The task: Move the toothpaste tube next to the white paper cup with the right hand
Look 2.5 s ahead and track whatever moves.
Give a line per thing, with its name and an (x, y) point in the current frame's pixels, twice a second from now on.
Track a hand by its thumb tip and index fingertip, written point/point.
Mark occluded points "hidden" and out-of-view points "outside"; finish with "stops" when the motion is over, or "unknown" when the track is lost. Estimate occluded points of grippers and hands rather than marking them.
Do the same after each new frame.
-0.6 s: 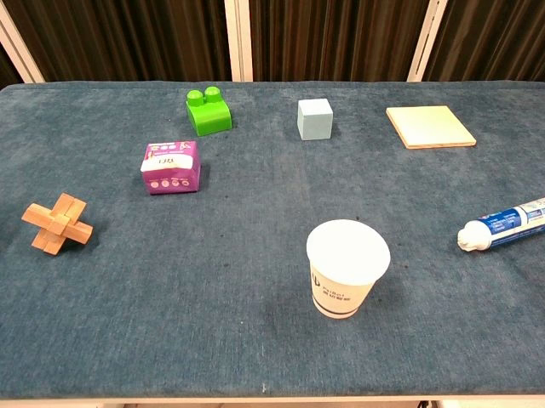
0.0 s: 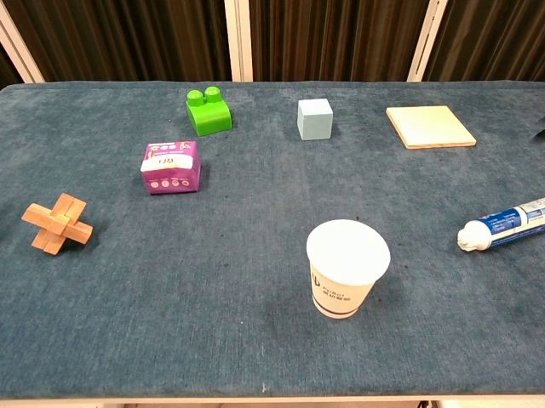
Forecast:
blue and white toothpaste tube: (516, 224) (521, 227) (495, 196) (362, 154) (315, 203) (304, 219)
right robot hand: outside (520, 248)/(499, 216) (486, 214)/(475, 181) (359, 170)/(342, 136) (320, 219)/(291, 190) (332, 211)/(277, 146)

